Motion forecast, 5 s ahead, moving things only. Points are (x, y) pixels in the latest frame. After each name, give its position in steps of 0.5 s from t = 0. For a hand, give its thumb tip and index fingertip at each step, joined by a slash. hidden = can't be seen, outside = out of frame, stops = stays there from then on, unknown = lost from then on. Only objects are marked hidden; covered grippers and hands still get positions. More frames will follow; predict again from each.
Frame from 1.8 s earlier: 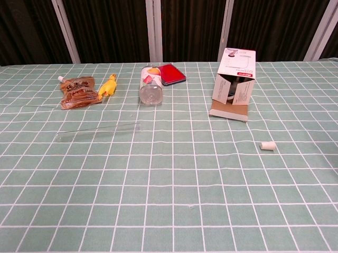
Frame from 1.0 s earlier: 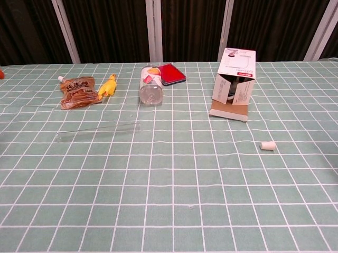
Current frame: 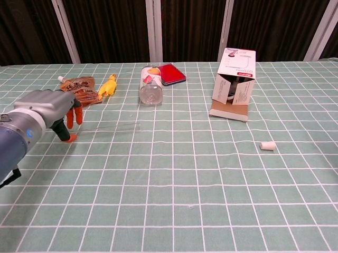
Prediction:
clear glass test tube: (98, 132) (98, 132) (98, 132) (103, 127) (109, 109) (106, 84) (100, 68) (94, 64) (93, 67) (97, 69) (113, 76)
small white stopper: (268, 145) (268, 145) (268, 145) (268, 145) (268, 145) (268, 145) (268, 145) (268, 145) (268, 145) (266, 138) (262, 111)
left robot hand: (74, 137)/(79, 122) (83, 138)/(86, 126) (88, 138)/(91, 128) (93, 134)/(96, 125) (98, 116)/(102, 106) (94, 92)/(100, 82) (84, 78)/(92, 67) (79, 74)/(86, 64) (78, 76)/(85, 67) (82, 79)/(89, 70) (97, 88)/(104, 79)
right robot hand: outside outside outside outside outside outside (287, 149)/(278, 129) (278, 151)/(274, 135) (275, 153)/(271, 139) (271, 146)/(270, 133) (267, 119)/(267, 106)

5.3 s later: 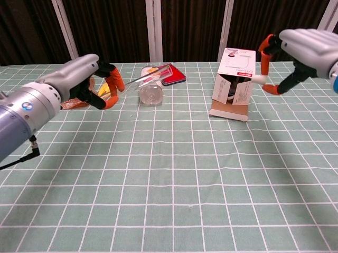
clear glass test tube: (133, 85) (152, 92) (160, 93) (163, 94) (162, 94) (163, 95) stops
small white stopper: (259, 79) (235, 61) (223, 71) (218, 74) (215, 75) (213, 76) (211, 77) stops
left robot hand: (116, 99)/(122, 89) (135, 105)/(139, 96) (143, 106)/(147, 98) (146, 108)/(150, 99) (146, 108)/(149, 99) (147, 109)/(152, 100) (149, 110)/(153, 101) stops
right robot hand: (264, 87)/(265, 74) (242, 69)/(239, 55) (231, 78)/(226, 64) (226, 80)/(221, 67) (223, 80)/(219, 67) (221, 82)/(217, 69) (219, 83)/(215, 70) (218, 84)/(213, 70) stops

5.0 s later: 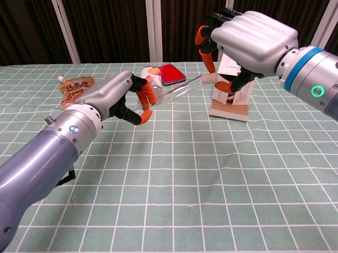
clear glass test tube: (165, 97) (163, 98) (162, 98) (163, 99) (162, 98) (162, 100) (162, 100) (163, 101) (160, 99) (154, 100) (143, 116)
small white stopper: (210, 79) (209, 81) (207, 81) (209, 80) (205, 82) (201, 84) (200, 86) (201, 87) (199, 85) (193, 89) (184, 131)
left robot hand: (150, 112)/(154, 103) (148, 112)/(152, 103) (147, 112)/(151, 104) (148, 113)/(152, 104) (146, 113)/(150, 104) (146, 114)/(149, 106) (146, 115)/(150, 106) (147, 115)/(151, 106) (145, 113)/(148, 104) (139, 112)/(142, 103) (132, 118)/(136, 109)
right robot hand: (217, 85)/(212, 72) (215, 87)/(212, 74) (214, 87)/(210, 75) (215, 86)/(211, 73) (213, 87)/(209, 75) (210, 89)/(205, 77) (208, 91)/(203, 79) (208, 94)/(202, 80) (213, 94)/(196, 65) (222, 92)/(190, 40) (234, 82)/(205, 29)

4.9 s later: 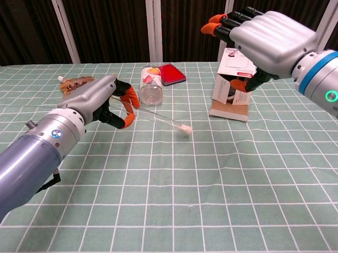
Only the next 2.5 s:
clear glass test tube: (144, 114) (139, 122) (120, 129) (106, 137) (100, 142) (100, 147)
small white stopper: (185, 129) (180, 137) (163, 139) (149, 142) (145, 144) (144, 145)
left robot hand: (133, 116)/(137, 107) (127, 124)/(131, 116) (106, 132)/(111, 123) (93, 141)/(98, 132) (86, 145)/(92, 132) (83, 146)/(90, 128)
right robot hand: (232, 83)/(203, 30) (241, 79)/(214, 25) (243, 81)/(217, 25) (241, 79)/(215, 21) (242, 79)/(216, 19) (243, 77)/(218, 17)

